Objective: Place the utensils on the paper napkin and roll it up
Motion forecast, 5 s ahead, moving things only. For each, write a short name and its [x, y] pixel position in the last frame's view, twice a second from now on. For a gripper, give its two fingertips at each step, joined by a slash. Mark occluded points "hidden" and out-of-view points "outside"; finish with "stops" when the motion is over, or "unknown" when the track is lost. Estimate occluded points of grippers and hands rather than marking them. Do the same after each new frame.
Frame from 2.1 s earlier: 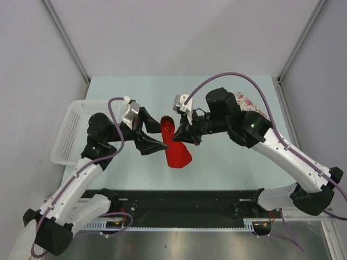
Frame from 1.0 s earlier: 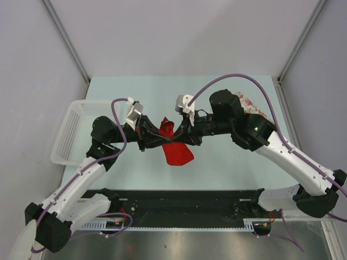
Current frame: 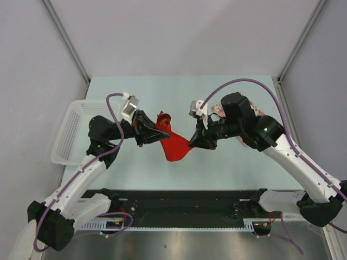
red napkin roll with gold utensils: [172, 139] [170, 139] [169, 138] [174, 132] [170, 118] [169, 115] [169, 114] [169, 115] [168, 111] [169, 103] [167, 102]
robot's left gripper: [170, 134]/[170, 134] [170, 135]/[170, 135] [170, 136]/[170, 136] [171, 128]/[171, 128] [168, 111]/[168, 111] [170, 111]/[170, 111] [171, 111]/[171, 111] [171, 112]/[171, 112] [167, 110]/[168, 115] [160, 108]/[162, 112] [168, 110]/[169, 111]
robot's right gripper: [188, 145]/[188, 145] [184, 140]/[184, 140] [175, 142]/[175, 142] [178, 129]/[179, 126] [189, 111]/[197, 101] [173, 128]/[180, 118] [170, 130]/[173, 122] [168, 132]/[169, 129] [166, 127]/[166, 127] [165, 119]/[165, 119] [163, 119]/[163, 119]

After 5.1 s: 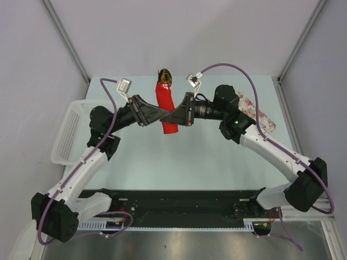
red napkin roll with gold utensils: [167, 102] [164, 104] [140, 113] [101, 128] [102, 132] [105, 133] stops
robot's left gripper: [169, 111]/[169, 111] [168, 112]/[168, 112] [137, 118]/[137, 118] [99, 135]/[99, 135] [99, 138]/[99, 138] [107, 137]/[107, 137] [106, 138]/[108, 137] [103, 138]/[107, 135] [96, 131]/[101, 129] [87, 106]/[100, 106] [137, 104]/[152, 114]
robot's right gripper: [163, 119]/[163, 119] [163, 121]/[164, 120] [168, 123]/[176, 117] [172, 127]/[180, 120] [171, 128]/[179, 122] [171, 128]/[179, 123] [171, 128]/[179, 123] [170, 129]/[178, 124] [170, 129]/[178, 124] [177, 122]/[185, 117] [206, 117]/[218, 113]

